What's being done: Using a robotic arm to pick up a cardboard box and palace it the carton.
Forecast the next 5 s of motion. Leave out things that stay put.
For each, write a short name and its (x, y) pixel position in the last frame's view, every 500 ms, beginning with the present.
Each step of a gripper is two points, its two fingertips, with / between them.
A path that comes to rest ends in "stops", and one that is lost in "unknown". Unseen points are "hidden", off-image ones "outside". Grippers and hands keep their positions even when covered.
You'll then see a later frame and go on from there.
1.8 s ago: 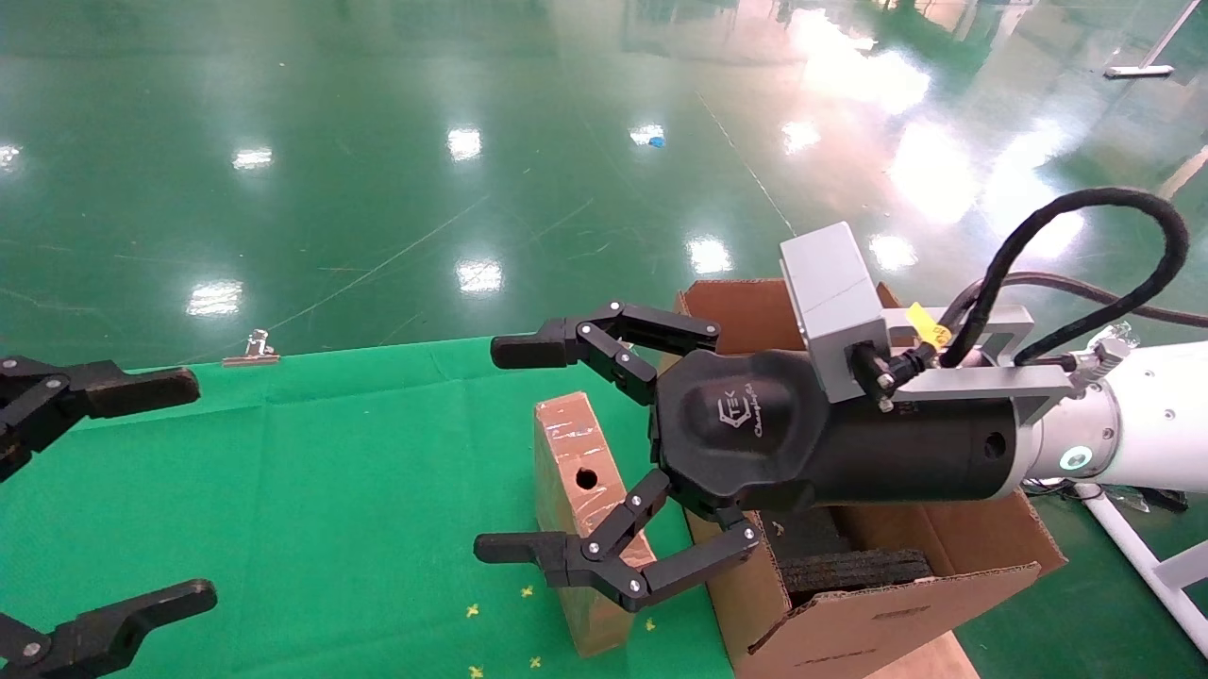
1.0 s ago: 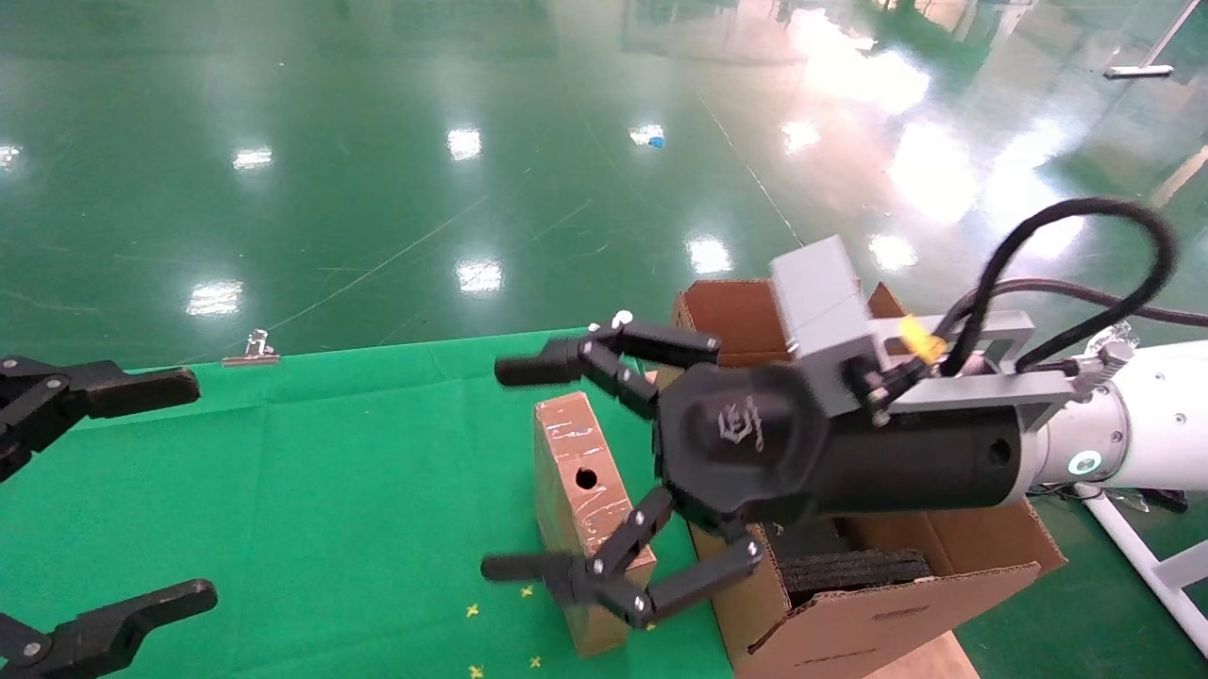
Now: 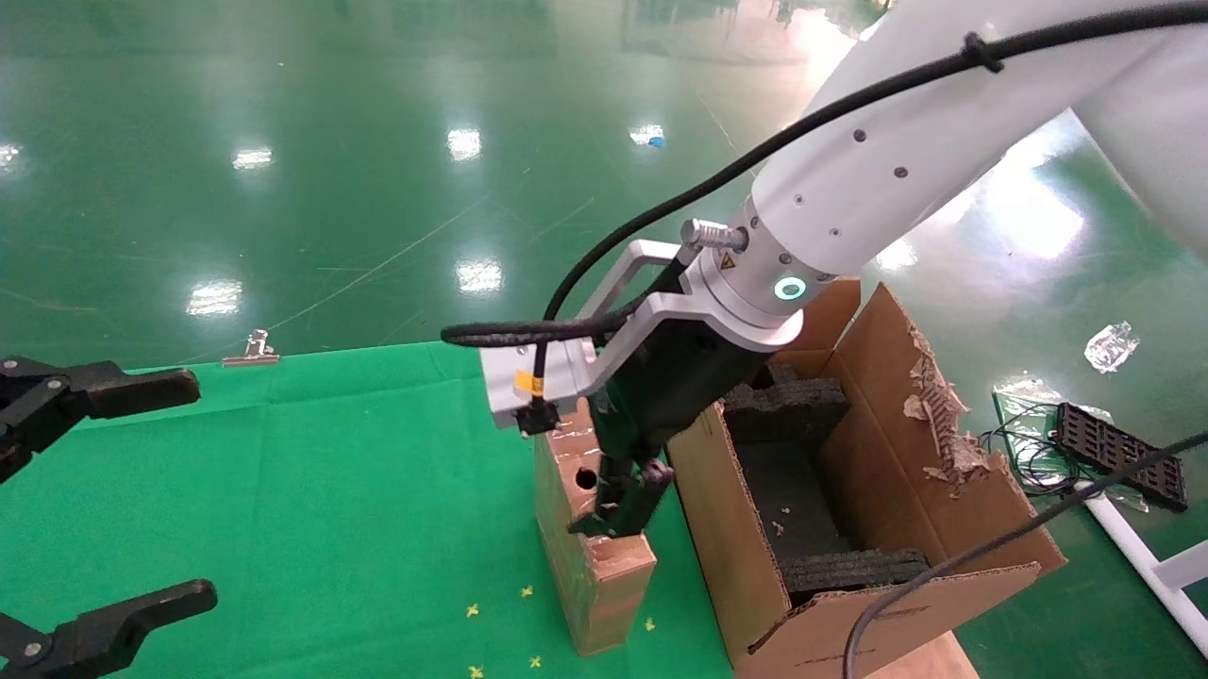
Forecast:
small taped cardboard box: (591, 526) (591, 526) (591, 526) (591, 526) (595, 525) (600, 530) (638, 336) (804, 267) (926, 371) (927, 429) (913, 455)
robot's right gripper: (552, 563)/(526, 464) (593, 558)/(571, 463) (549, 515)/(589, 444) (534, 535)/(590, 480) (551, 553)/(602, 500) (577, 547)/(613, 509) (613, 369)/(628, 354) (832, 248)/(846, 244) (918, 375)/(933, 373) (931, 421)/(945, 419) (910, 455)/(923, 453)

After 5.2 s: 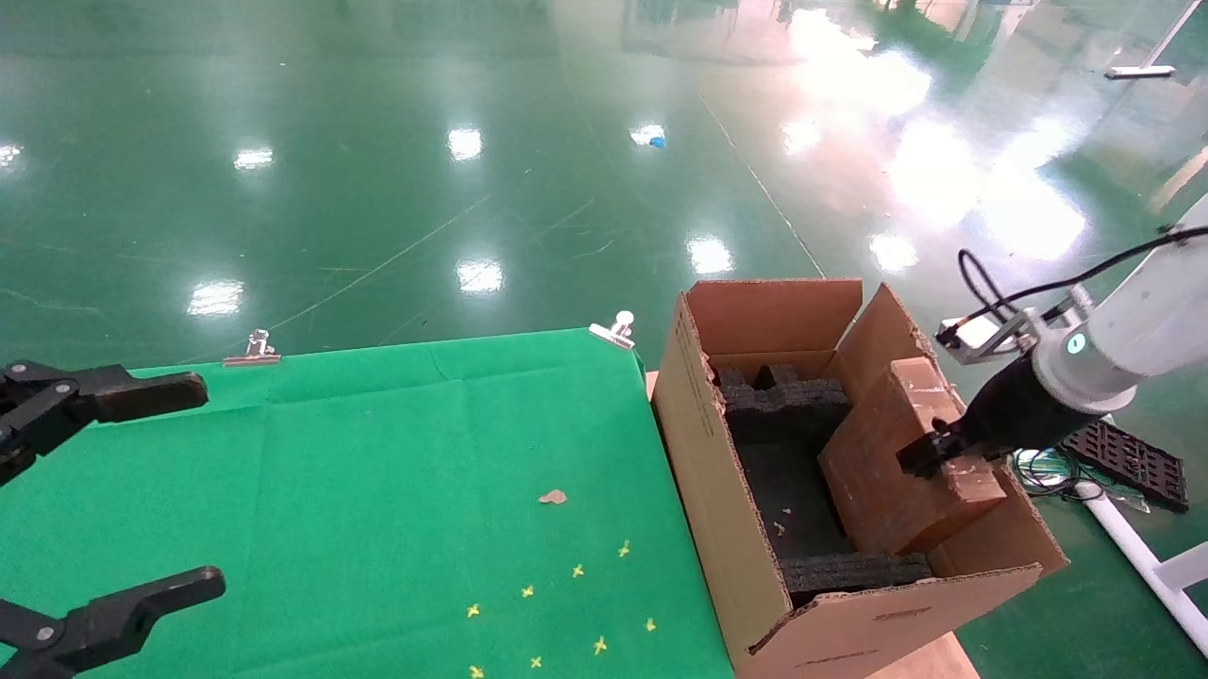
small taped cardboard box: (908, 464) (889, 475) (891, 471) (851, 511) stops
robot's right gripper: (901, 469)/(913, 466) (882, 486)/(892, 483) (889, 480)/(904, 476) (881, 419)/(914, 409) (874, 270)/(928, 247) (752, 296)/(798, 265) (605, 365)/(640, 322) (507, 415)/(536, 344) (462, 479)/(483, 354) (463, 546)/(475, 371) (462, 536)/(475, 368)

